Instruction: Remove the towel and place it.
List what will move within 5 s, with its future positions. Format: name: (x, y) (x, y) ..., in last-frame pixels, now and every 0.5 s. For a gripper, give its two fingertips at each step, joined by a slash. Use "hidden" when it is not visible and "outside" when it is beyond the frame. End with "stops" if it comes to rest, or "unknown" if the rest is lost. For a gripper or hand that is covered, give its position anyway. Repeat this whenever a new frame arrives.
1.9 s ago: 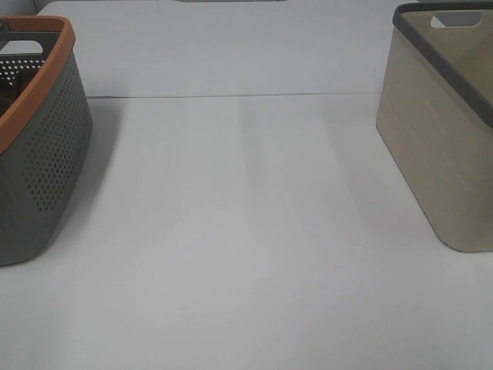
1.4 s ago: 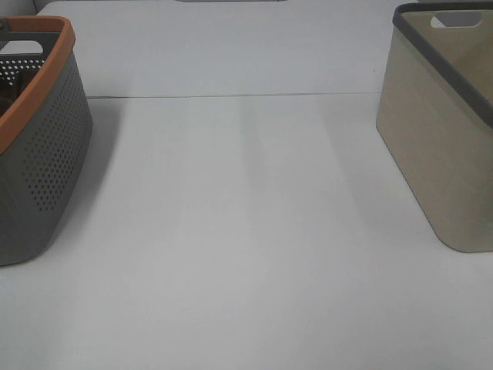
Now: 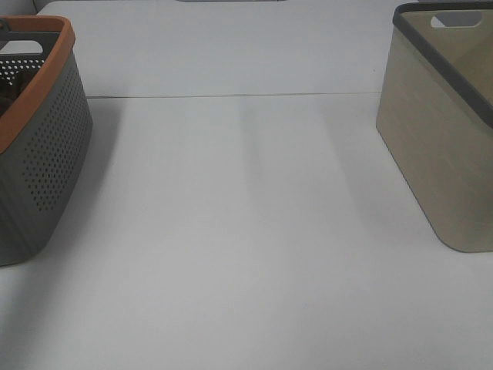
brown towel: (6, 99) (6, 99) (6, 99) (6, 99) (6, 99) (6, 99) (6, 99) (6, 99) (7, 92) (8, 74) (20, 48)

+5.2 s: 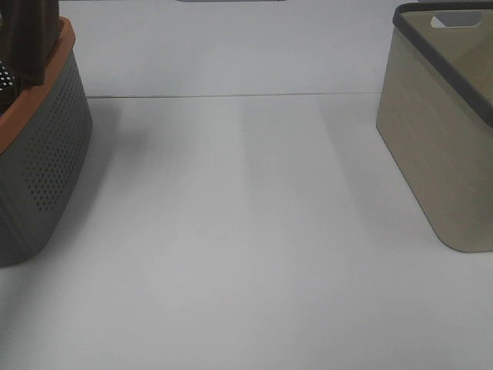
brown towel: (28, 35) (165, 41) (210, 42) (231, 43) (236, 40) (220, 40) (247, 46) (256, 47) (257, 47) (253, 46) (248, 48)
right gripper: outside outside outside outside (328, 72)/(324, 57) (246, 73)/(240, 58) (210, 68)/(204, 53) (218, 45)/(213, 31) (215, 58)/(229, 35) (216, 61)/(242, 27) (227, 57)/(253, 22)

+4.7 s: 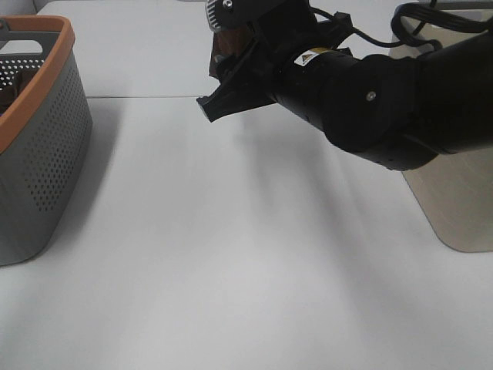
brown towel: (251, 46) (246, 48) (241, 51) (239, 52) (243, 51) (237, 52) (237, 52) (233, 52) (235, 50) (243, 52) (233, 62)
right gripper: (216, 59)/(245, 23) (232, 56)/(257, 21) (248, 53)/(269, 20) (261, 50)/(280, 18) (260, 50)/(283, 18) (265, 43)/(287, 16) (275, 43)/(291, 22) (273, 39)/(286, 24) (257, 29)/(264, 20) (266, 27)/(271, 19) (262, 33)/(268, 25)

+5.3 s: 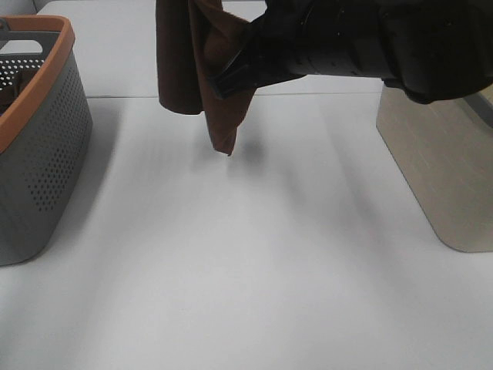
brown towel: (206, 66) (185, 91) (209, 86) (232, 75) (241, 58) (254, 56) (252, 91) (252, 125) (253, 153) (251, 168) (243, 188)
left gripper: outside outside outside outside outside outside (146, 53)/(153, 52) (149, 114)/(157, 112) (149, 176)/(157, 173) (140, 210)/(149, 206) (124, 236)/(134, 233)
right gripper: (240, 37)/(246, 29) (171, 108)/(174, 99) (242, 54)/(247, 47) (297, 12)/(302, 6) outside outside (347, 53)/(355, 53) (346, 97)/(353, 98) (346, 151)/(352, 152) (350, 198)/(356, 199) (364, 222)/(373, 220)

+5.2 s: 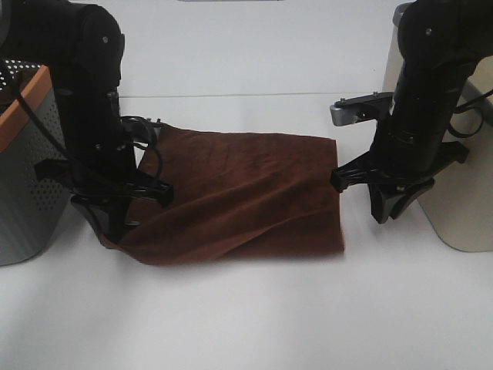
brown towel: (233, 198) (225, 206) (222, 209) stops
left gripper: (106, 243)/(116, 241) (88, 236)/(136, 247) (86, 155)/(149, 167) (89, 91)/(155, 101) outside outside outside outside outside outside outside
right gripper: (381, 223)/(394, 218) (376, 226)/(403, 217) (379, 207)/(411, 198) (381, 191)/(415, 183) outside outside outside outside outside outside outside

